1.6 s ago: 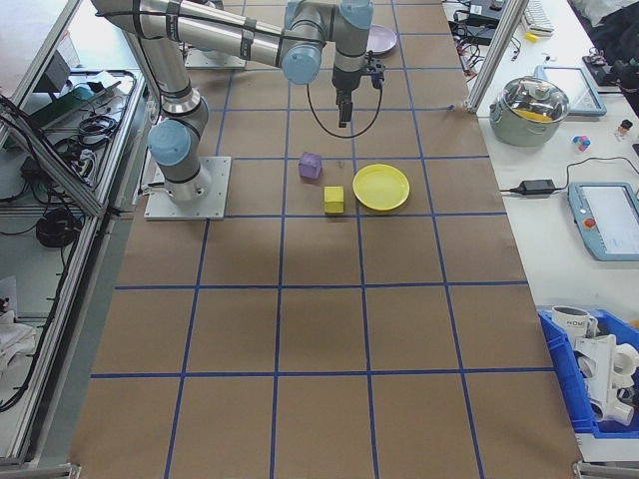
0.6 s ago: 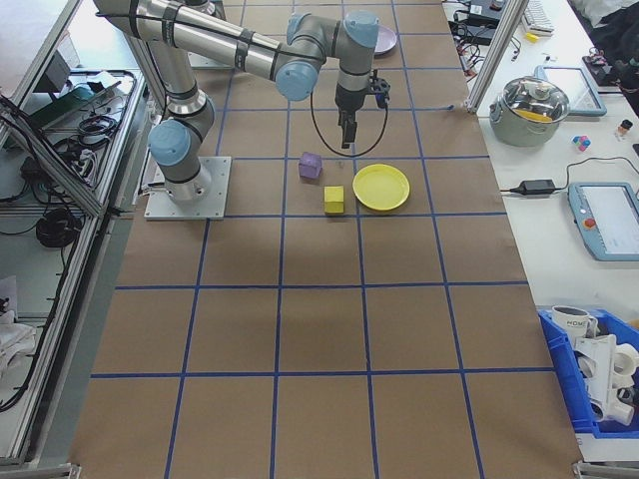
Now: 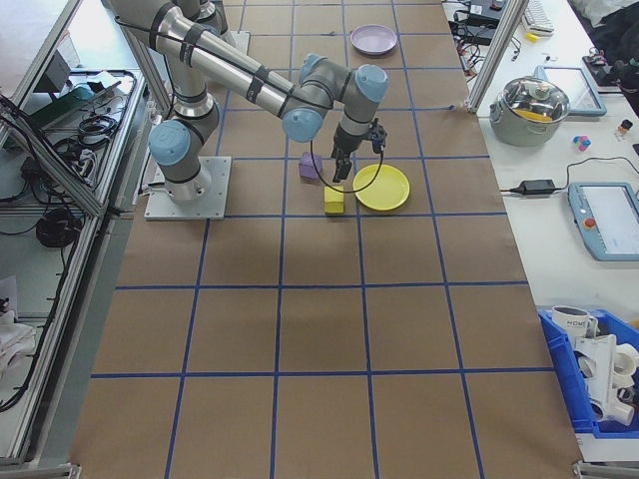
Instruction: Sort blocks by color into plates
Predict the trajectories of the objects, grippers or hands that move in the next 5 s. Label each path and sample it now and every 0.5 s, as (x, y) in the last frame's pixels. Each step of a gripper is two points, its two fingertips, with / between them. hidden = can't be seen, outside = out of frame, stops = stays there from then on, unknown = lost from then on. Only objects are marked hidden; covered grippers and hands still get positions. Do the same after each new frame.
yellow block: (333, 200) (333, 200) (333, 200) (336, 198) (340, 197) (349, 192) (368, 183) (381, 180) (382, 185) stops
robot's right gripper: (335, 158)/(337, 180) (329, 175)/(331, 198) (329, 184)/(332, 207) (334, 204)/(334, 204) (342, 205)/(342, 205) (356, 188)/(356, 188) (375, 171)/(375, 171) (388, 176)/(391, 184) (386, 171)/(392, 191) (374, 157)/(380, 178) (341, 145)/(338, 166)

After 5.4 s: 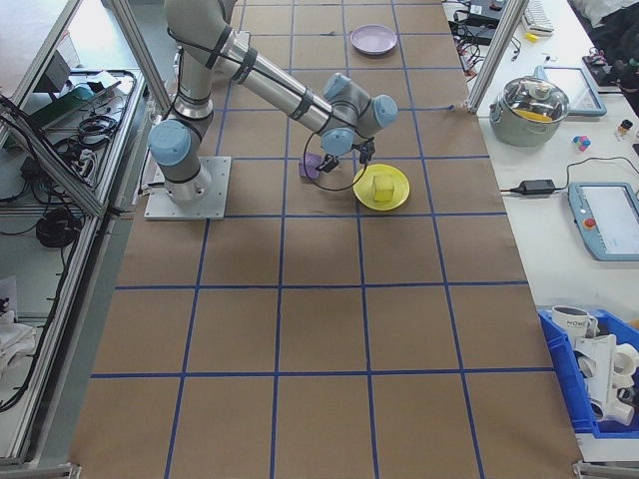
purple block: (310, 166) (310, 166) (313, 162) (326, 144) (331, 116) (331, 80) (332, 77) (335, 80) stops
robot's left gripper: outside outside outside outside outside outside outside outside outside outside outside/(373, 9)
robot's right gripper: (324, 148)/(319, 168) (308, 161)/(306, 168) (309, 165)/(309, 165) (326, 151)/(326, 151) (332, 104)/(332, 104) (328, 74)/(328, 74) (330, 62)/(321, 79) (332, 61)/(323, 78) (338, 59)/(330, 78) (353, 83)/(353, 104) (348, 86)/(351, 107)

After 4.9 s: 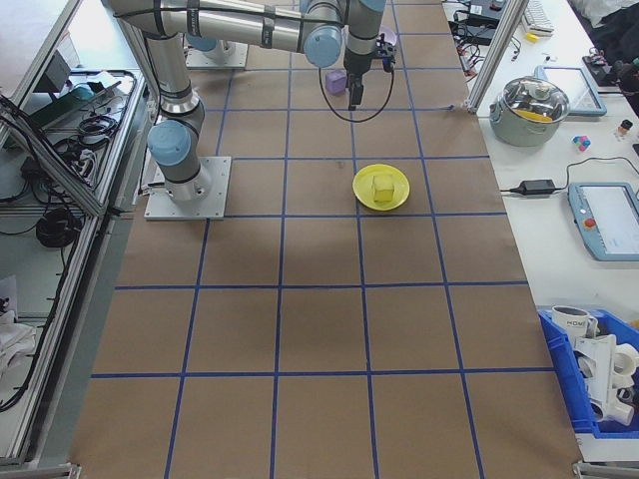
purple block: (336, 82) (336, 82) (336, 82) (336, 82) (336, 82) (336, 82) (336, 82) (336, 82) (337, 81) (342, 66) (352, 40)
robot's left gripper: outside/(371, 2) (365, 19)/(377, 30) (352, 40)/(364, 51) (348, 52)/(359, 64) (340, 60)/(350, 73) (340, 62)/(350, 75) (339, 69)/(349, 82) (340, 78)/(344, 83) (344, 77)/(344, 77) (344, 71)/(344, 71) (358, 33)/(358, 33)
robot's right gripper: (349, 88)/(352, 109) (334, 78)/(337, 99) (330, 77)/(333, 97) (331, 77)/(334, 97) (331, 74)/(334, 94) (334, 73)/(337, 93) stops

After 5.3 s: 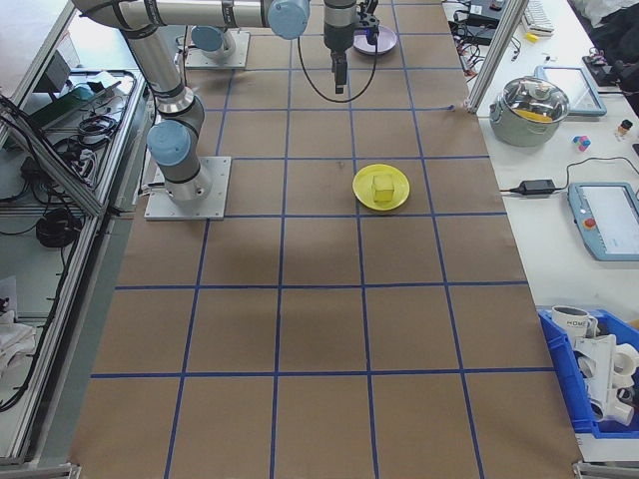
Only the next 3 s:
purple block: (357, 32) (366, 35) (372, 37) stops
robot's left gripper: (366, 19)/(366, 19) (374, 17)/(374, 17) (379, 17)/(378, 27) (379, 17)/(380, 29) (379, 10)/(380, 22) outside outside

